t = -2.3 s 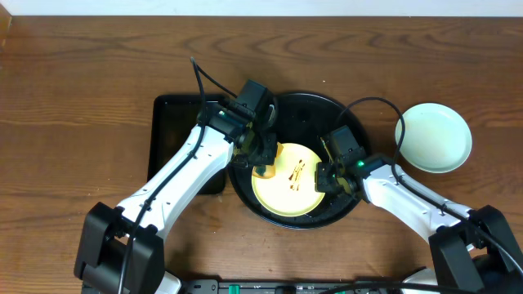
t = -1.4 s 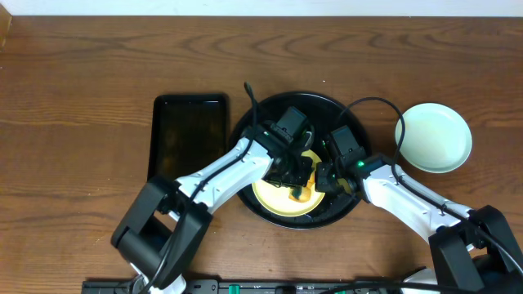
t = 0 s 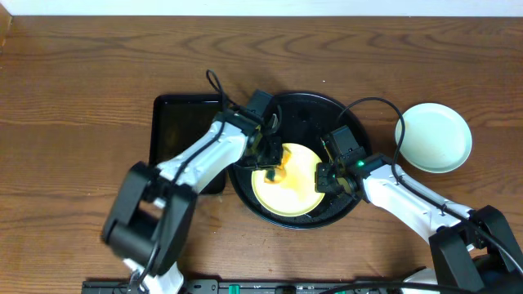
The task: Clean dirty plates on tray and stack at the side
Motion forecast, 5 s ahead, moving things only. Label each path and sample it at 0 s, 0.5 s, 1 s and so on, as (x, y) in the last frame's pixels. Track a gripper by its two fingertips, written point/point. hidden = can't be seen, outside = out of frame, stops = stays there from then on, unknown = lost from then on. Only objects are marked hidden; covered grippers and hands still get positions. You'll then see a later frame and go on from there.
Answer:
yellow plate: (288, 180) (288, 180) (291, 180) (301, 183) (300, 183) (295, 185) (299, 173) (308, 167) (315, 177) (315, 189) (314, 180)
orange and green sponge: (277, 166) (253, 153) (240, 151) stops
robot's left gripper: (272, 164)/(273, 164) (246, 149)/(247, 148) (234, 148)/(236, 148) stops
robot's right gripper: (325, 181)/(325, 181) (323, 184)/(327, 184) (329, 183)/(329, 183) (343, 169)/(345, 169) (331, 196)/(337, 197) (327, 192)/(327, 192) (333, 170)/(333, 170) (349, 151)/(349, 151) (351, 168)/(351, 168) (351, 181)/(351, 181) (354, 173)/(354, 173)

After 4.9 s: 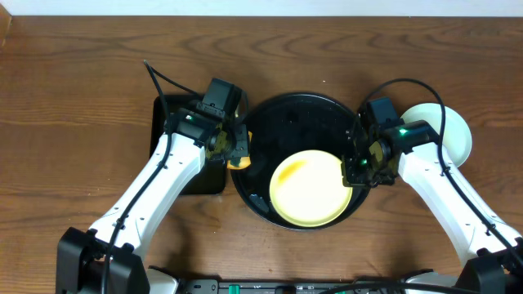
yellow plate: (311, 188) (325, 148) (336, 116) (341, 117) (371, 114) (422, 118) (442, 129) (438, 129) (434, 135) stops
orange and green sponge: (240, 151) (240, 151) (240, 151) (239, 151) (233, 149) (197, 143) (197, 133) (197, 132) (196, 131) (195, 152) (195, 157)
robot's left gripper: (234, 148)/(236, 148) (234, 148)/(236, 148) (234, 148)/(236, 148) (234, 148)/(236, 148) (230, 146)/(231, 146) (189, 137)/(191, 136) (189, 131)/(190, 129) (188, 130)/(189, 129) (188, 130)/(188, 129) (188, 147)/(189, 138) (183, 130)/(194, 115)
robot's right gripper: (349, 179)/(349, 179) (360, 142)/(360, 142) (364, 105)/(364, 105) (367, 103)/(367, 103) (407, 112)/(407, 112) (465, 135)/(465, 135) (473, 155)/(473, 155) (460, 158)/(460, 158) (445, 142)/(455, 158) (433, 146)/(445, 161) (433, 147)/(445, 162)

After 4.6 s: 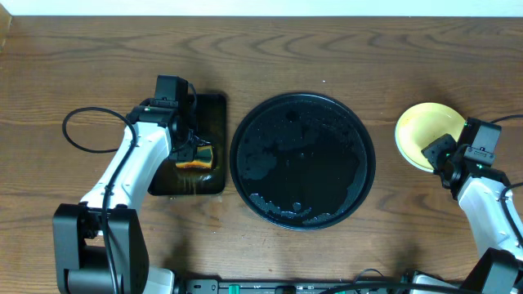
robot's left gripper: (187, 149)/(189, 138) (180, 126)/(194, 115) (177, 139)/(196, 145) (178, 149)/(194, 165) (181, 135)/(200, 158) (187, 143)/(201, 162) (188, 146)/(201, 171) (190, 146)/(200, 169) (193, 153)/(200, 168) (194, 158)/(198, 164) (196, 157)/(197, 158)

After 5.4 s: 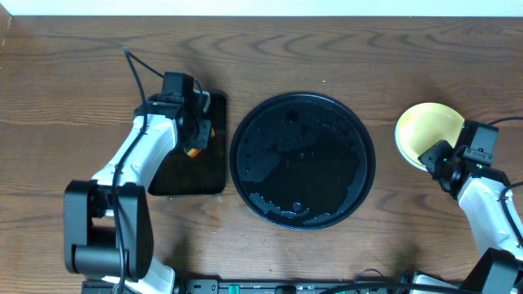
orange and green sponge: (199, 140) (204, 130) (204, 132) (204, 134) (202, 136) (198, 140) stops
robot's left gripper: (196, 137)/(198, 138) (183, 127)/(212, 123) (178, 117)/(205, 113) (182, 125)/(204, 122) (192, 146)/(193, 146) (178, 139)/(193, 135) (193, 136)/(195, 136) (200, 140)/(201, 139) (206, 142)/(208, 141) (181, 136)/(206, 131) (154, 163)/(190, 156)
robot's right gripper: (429, 154)/(443, 170) (429, 154)/(443, 170) (428, 155)/(442, 171) (427, 154)/(441, 170) (427, 154)/(441, 170) (427, 154)/(441, 170) (426, 156)/(440, 172) (425, 156)/(440, 173) (421, 156)/(436, 172) (409, 146)/(431, 157) (366, 146)/(402, 144)

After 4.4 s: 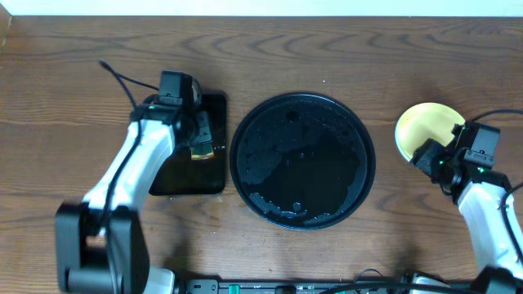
robot's left gripper: (187, 137)/(208, 133) (158, 160)/(192, 153) (146, 184)/(184, 179) (141, 193)/(181, 189) (141, 193)/(181, 190) (141, 193)/(181, 190) (141, 193)/(181, 190) (141, 193)/(181, 190) (141, 193)/(181, 190) (141, 193)/(181, 190) (133, 203)/(171, 195)
robot's right gripper: (416, 151)/(435, 164) (366, 143)/(402, 141) (383, 156)/(428, 155) (391, 164)/(439, 165) (388, 182)/(435, 183) (396, 181)/(446, 180) (387, 163)/(437, 157) (380, 168)/(425, 166) stops

